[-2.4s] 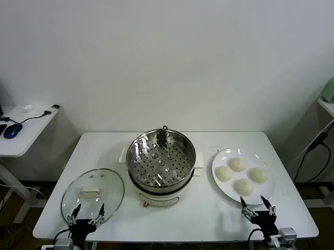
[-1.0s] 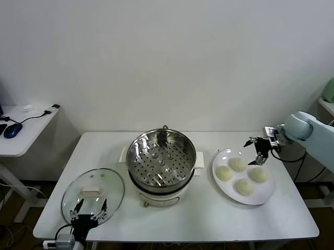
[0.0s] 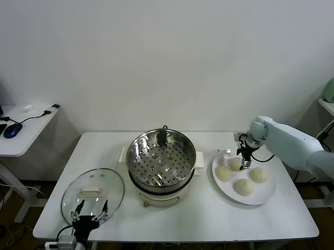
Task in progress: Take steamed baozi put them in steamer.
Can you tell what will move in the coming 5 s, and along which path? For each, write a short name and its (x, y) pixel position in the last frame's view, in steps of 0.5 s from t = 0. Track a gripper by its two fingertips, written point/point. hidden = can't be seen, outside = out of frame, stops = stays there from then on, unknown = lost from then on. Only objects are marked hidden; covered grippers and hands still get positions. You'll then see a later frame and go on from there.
white baozi: (238, 164) (237, 164) (227, 133) (192, 140) (169, 144) (164, 145) (161, 146) stops
robot's left gripper: (83, 201)/(105, 201) (83, 202)/(105, 201) (85, 200)/(107, 200) (86, 198)/(108, 198) (85, 197)/(108, 198) (85, 197)/(108, 197) (87, 196)/(109, 197) (86, 195)/(109, 195) (86, 194)/(109, 195) (85, 197)/(108, 197) (85, 197)/(108, 197)
robot's right gripper: (240, 155)/(242, 169) (239, 152)/(240, 164) (218, 120)/(224, 133) (171, 135)/(187, 143) (160, 140)/(175, 143) (156, 142)/(171, 145) (157, 134)/(176, 139) (198, 118)/(214, 133) (231, 149)/(238, 167) (231, 160)/(234, 177) (226, 164)/(227, 180)

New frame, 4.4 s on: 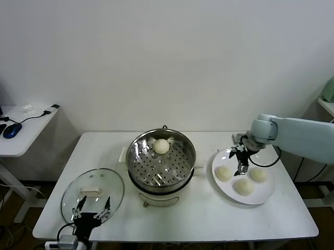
white baozi: (223, 173) (223, 173) (224, 173) (225, 150) (192, 143) (158, 144) (151, 152) (145, 160) stops
robot's left gripper: (85, 196)/(108, 197) (85, 197)/(108, 198) (85, 197)/(108, 197) (87, 194)/(110, 194) (88, 190)/(111, 191) (90, 191)/(113, 192) (90, 191)/(113, 192) (90, 191)/(113, 191) (90, 189)/(113, 190) (89, 190)/(112, 191) (88, 194)/(111, 194)
robot's right gripper: (232, 159)/(235, 176) (227, 163)/(228, 180) (227, 166)/(228, 179) (228, 140)/(230, 153) (187, 123)/(188, 138) (157, 139)/(158, 153) (148, 149)/(148, 163) (148, 147)/(149, 165) (187, 129)/(192, 147) (240, 155)/(246, 174) (249, 172)/(254, 191)

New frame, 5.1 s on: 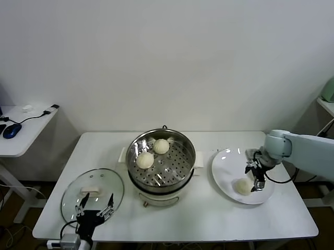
white baozi: (244, 187) (244, 187) (243, 185) (217, 149) (186, 147) (165, 167) (159, 177) stops
robot's right gripper: (249, 173)/(253, 192) (246, 177)/(249, 194) (245, 176)/(248, 190) (222, 134)/(228, 148) (172, 141)/(188, 150) (156, 166)/(173, 169) (151, 175)/(168, 177) (152, 160)/(174, 164) (205, 123)/(222, 136) (254, 143)/(264, 160) (263, 160)/(270, 177)

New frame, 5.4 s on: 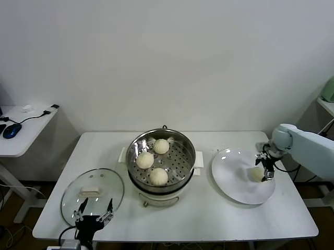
white baozi: (258, 174) (249, 160) (233, 141) (185, 141) (180, 152) (177, 161) stops
robot's left gripper: (87, 198)/(110, 199) (87, 198)/(111, 198) (90, 194)/(114, 195) (91, 191)/(114, 192) (91, 191)/(114, 192) (91, 192)/(114, 192) (88, 189)/(112, 189) (83, 178)/(107, 178) (77, 171)/(101, 172) (64, 169)/(89, 173) (70, 181)/(83, 190)
robot's right gripper: (259, 164)/(264, 181) (261, 165)/(264, 178) (232, 134)/(235, 148) (187, 134)/(190, 148) (179, 149)/(182, 163) (178, 151)/(181, 168) (175, 138)/(177, 156) (196, 91)/(187, 108) (235, 97)/(218, 106) (251, 154)/(233, 155) (257, 178)/(237, 177)

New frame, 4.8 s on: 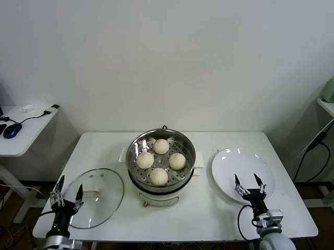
glass lid with white handle: (92, 198) (92, 198) (92, 198) (92, 198) (90, 184) (88, 170) (85, 156) (126, 155) (153, 155) (158, 156) (161, 157)
robot's left gripper: (62, 175)/(81, 183) (79, 187)/(87, 197) (82, 183)/(88, 193) (83, 181)/(87, 189) (83, 185)/(83, 187) (71, 173)/(72, 174) (68, 142)/(69, 143) (114, 137)/(115, 138) (147, 137)/(148, 139) (156, 141)/(156, 142) (152, 141)/(152, 142)
robot's right gripper: (255, 173)/(235, 174) (259, 180)/(239, 179) (260, 186)/(240, 185) (259, 189)/(239, 187) (257, 188)/(237, 187) (260, 188)/(240, 186) (261, 187)/(241, 186) (261, 187)/(240, 186) (264, 190)/(243, 189) (271, 192)/(249, 189) (272, 191)/(250, 188)

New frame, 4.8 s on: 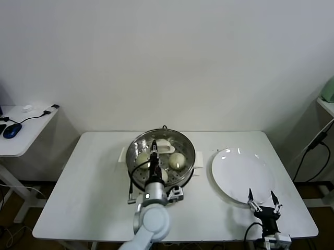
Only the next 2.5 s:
robot's left gripper: (153, 141)/(153, 143) (152, 140)/(153, 143) (154, 138)/(160, 150) (121, 133)/(144, 143) (84, 160)/(106, 161) (83, 179)/(104, 178)
robot's right gripper: (272, 191)/(250, 188) (270, 190)/(248, 188) (266, 188)/(244, 186) (259, 182)/(238, 182) (253, 179)/(233, 180) (253, 181)/(233, 182)

